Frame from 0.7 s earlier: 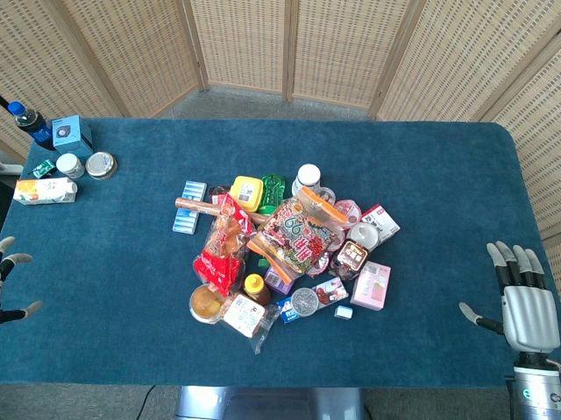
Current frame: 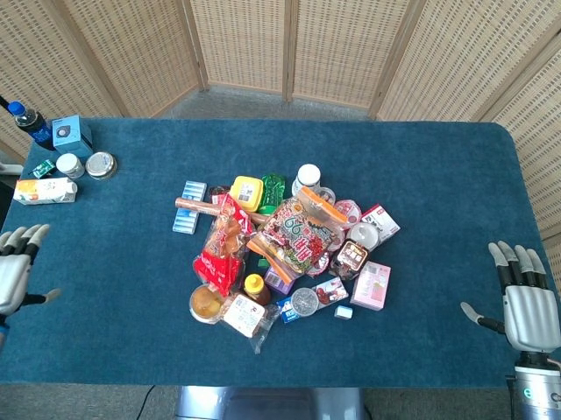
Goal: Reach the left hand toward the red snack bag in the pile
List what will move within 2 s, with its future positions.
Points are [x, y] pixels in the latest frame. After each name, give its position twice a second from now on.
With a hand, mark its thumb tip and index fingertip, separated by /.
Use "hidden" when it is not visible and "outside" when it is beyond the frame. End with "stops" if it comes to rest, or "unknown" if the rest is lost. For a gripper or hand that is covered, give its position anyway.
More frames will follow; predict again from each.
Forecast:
left hand: [60, 291]/[48, 226] [132, 263]/[140, 202] [170, 264]/[196, 212] [174, 262]/[216, 228] [198, 261]/[245, 236]

